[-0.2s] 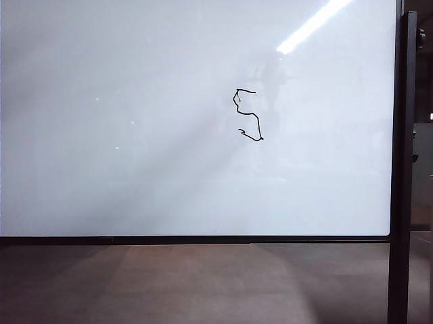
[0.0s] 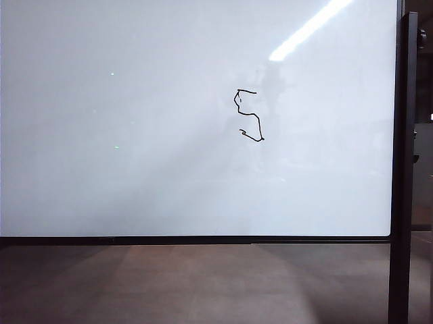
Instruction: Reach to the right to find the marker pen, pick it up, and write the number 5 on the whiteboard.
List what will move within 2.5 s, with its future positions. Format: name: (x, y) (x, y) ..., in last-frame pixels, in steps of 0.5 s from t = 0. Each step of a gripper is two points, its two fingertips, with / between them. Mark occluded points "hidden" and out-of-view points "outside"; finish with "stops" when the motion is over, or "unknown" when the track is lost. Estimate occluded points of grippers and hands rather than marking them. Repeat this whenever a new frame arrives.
robot's left gripper: outside outside outside (36, 129)/(36, 129) (35, 120)/(36, 120) outside

